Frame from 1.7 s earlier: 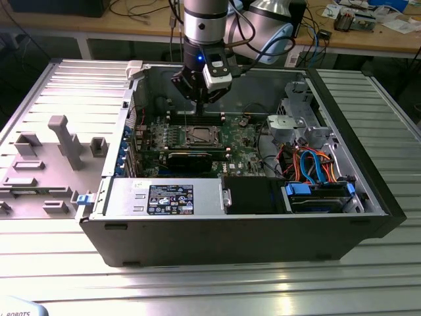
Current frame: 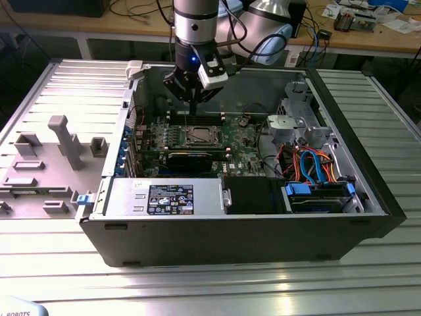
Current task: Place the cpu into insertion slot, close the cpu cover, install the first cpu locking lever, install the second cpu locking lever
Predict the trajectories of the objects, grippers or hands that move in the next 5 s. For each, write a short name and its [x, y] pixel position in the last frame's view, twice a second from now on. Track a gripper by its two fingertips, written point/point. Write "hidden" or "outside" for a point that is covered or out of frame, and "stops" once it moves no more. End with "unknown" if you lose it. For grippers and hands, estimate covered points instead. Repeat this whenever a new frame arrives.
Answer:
gripper: [193, 114]/[193, 113] [192, 114]/[192, 114] [192, 114]/[191, 114] [191, 114]/[191, 114] [190, 114]/[190, 114] [189, 114]/[188, 114] [187, 114]/[187, 114] [184, 114]/[184, 113] [182, 113]/[182, 113] stops

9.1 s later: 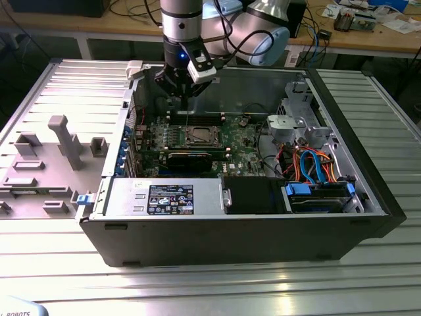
thin metal cpu locking lever: [187, 115] [194, 118] [197, 120] stops

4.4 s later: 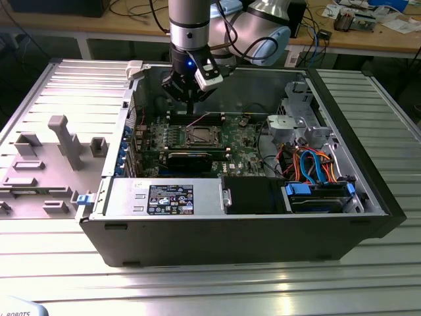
gripper: [190, 113]/[190, 113] [190, 113]/[190, 113] [192, 113]/[192, 113] [193, 114]/[193, 114] [195, 114]/[194, 114] [196, 115]/[196, 115] [198, 115]/[198, 115] stops

